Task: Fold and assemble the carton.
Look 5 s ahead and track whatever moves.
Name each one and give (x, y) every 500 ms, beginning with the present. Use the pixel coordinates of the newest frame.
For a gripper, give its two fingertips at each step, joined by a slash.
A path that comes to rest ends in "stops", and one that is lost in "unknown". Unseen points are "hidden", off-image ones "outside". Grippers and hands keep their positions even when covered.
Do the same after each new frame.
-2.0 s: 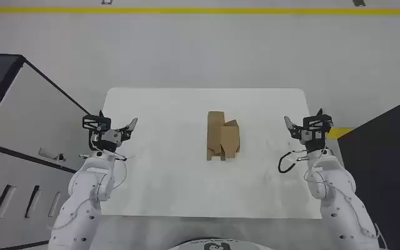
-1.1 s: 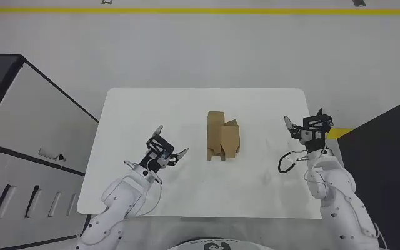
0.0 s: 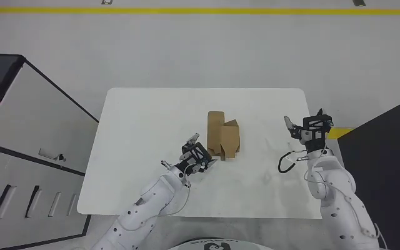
brown cardboard carton: (223, 136) (223, 136) (223, 136) (223, 136) (223, 135) (223, 135) (221, 133) (221, 133) (222, 134) (226, 137) (228, 143)
robot's left gripper: (194, 133)/(217, 161) (209, 136)/(230, 163) (204, 136)/(226, 161) (204, 135)/(227, 159) (204, 135)/(226, 159) (204, 134)/(225, 155) (212, 138)/(222, 148) (208, 136)/(223, 151) (210, 137)/(218, 146) (216, 138)/(216, 138) (221, 141)/(221, 141)

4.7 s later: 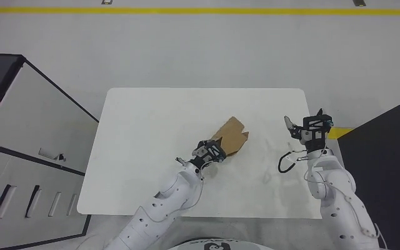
brown cardboard carton: (227, 139) (228, 146) (230, 152) (233, 153) (234, 153) (233, 153) (234, 153) (235, 153) (235, 154) stops
robot's left gripper: (217, 138)/(217, 138) (221, 141)/(221, 141) (219, 141)/(219, 141) (222, 142)/(222, 143) (222, 141)/(222, 141) (221, 140)/(221, 140) (221, 140)/(222, 141) (222, 141)/(223, 141) stops
robot's right gripper: (281, 118)/(322, 112) (281, 118)/(322, 112) (271, 135)/(299, 112) (265, 151)/(283, 125) (262, 148)/(265, 134) (265, 146)/(258, 144) (268, 145)/(257, 148) (267, 146)/(254, 153) (265, 147)/(251, 154) (262, 149)/(248, 158) (254, 151)/(245, 157)

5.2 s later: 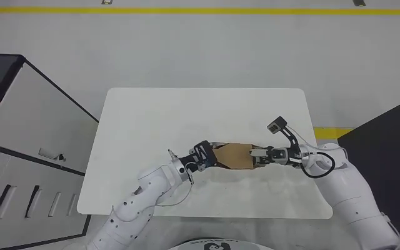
robot's left gripper: (225, 143)/(225, 143) (225, 143)/(225, 143) (225, 143)/(225, 143) (225, 144)/(225, 144) (212, 128)/(228, 158) (205, 123)/(227, 159) (205, 120)/(226, 152) (203, 117)/(224, 149) (201, 116)/(222, 146) (207, 117)/(227, 149) (203, 115)/(225, 147)
robot's right gripper: (250, 153)/(243, 157) (245, 156)/(240, 158) (245, 155)/(241, 157) (242, 156)/(241, 156) (246, 151)/(246, 151) (247, 149)/(247, 149) (247, 154)/(247, 154) (245, 160)/(245, 160) (243, 164)/(243, 164) (242, 167)/(242, 167) (246, 161)/(246, 161)

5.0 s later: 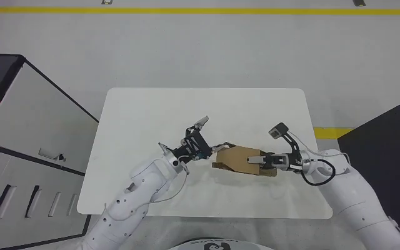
brown cardboard carton: (242, 160) (246, 153) (248, 152) (249, 150) (249, 149) (250, 147) (251, 146) (251, 146) (251, 144) (249, 143) (249, 147)
robot's left gripper: (203, 115)/(225, 147) (194, 115)/(216, 143) (207, 131)/(208, 131) (218, 140)/(218, 140) (224, 144)/(224, 144) (228, 147)/(228, 147) (226, 141)/(227, 142) (233, 145)/(233, 146) (237, 152)/(237, 152) (241, 154)/(241, 154) (232, 148)/(232, 149)
robot's right gripper: (246, 161)/(246, 161) (252, 153)/(252, 153) (253, 152)/(253, 152) (255, 150)/(255, 150) (254, 150)/(254, 150) (254, 147)/(254, 147) (255, 146)/(255, 146) (255, 143)/(255, 144) (255, 141)/(255, 141) (253, 143)/(252, 143) (255, 145)/(255, 145)

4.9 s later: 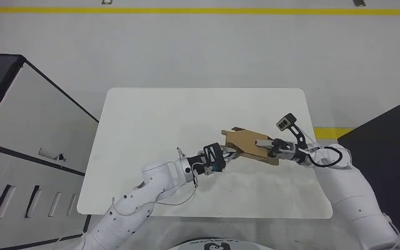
brown cardboard carton: (249, 146) (248, 152) (248, 159) (243, 166) (242, 167) (245, 163) (247, 158) (245, 154) (242, 151) stops
robot's left gripper: (236, 150)/(236, 151) (229, 148)/(229, 148) (229, 145)/(229, 146) (224, 142)/(225, 143) (229, 145)/(229, 146) (223, 137)/(223, 137) (213, 134)/(214, 134) (200, 131)/(201, 131) (195, 132)/(195, 132) stops
robot's right gripper: (254, 144)/(254, 144) (256, 151)/(255, 151) (253, 160)/(252, 160) (248, 167)/(248, 167) (247, 169)/(247, 170) (249, 166)/(249, 166) (256, 159)/(256, 159) (256, 152)/(255, 152) (250, 150)/(250, 150) stops

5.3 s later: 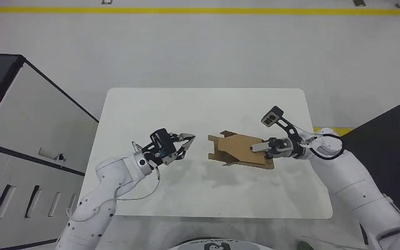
brown cardboard carton: (241, 150) (236, 150) (233, 149) (229, 149) (229, 147) (229, 145) (228, 146) (229, 150) (233, 154) stops
robot's left gripper: (195, 135)/(195, 136) (193, 140)/(193, 141) (200, 145)/(200, 145) (198, 141)/(198, 141) (204, 146)/(204, 146) (208, 151)/(208, 151) (209, 153)/(209, 153) (199, 142)/(199, 142) (203, 139)/(203, 139) (206, 143)/(207, 144) (207, 144)/(207, 145)
robot's right gripper: (249, 151)/(249, 151) (245, 148)/(245, 148) (242, 146)/(241, 146) (235, 146)/(235, 146) (235, 144)/(235, 144) (234, 144)/(234, 144) (231, 145)/(231, 146) (235, 150)/(235, 151) (238, 157)/(238, 157) (240, 152)/(240, 152) (239, 148)/(239, 148)

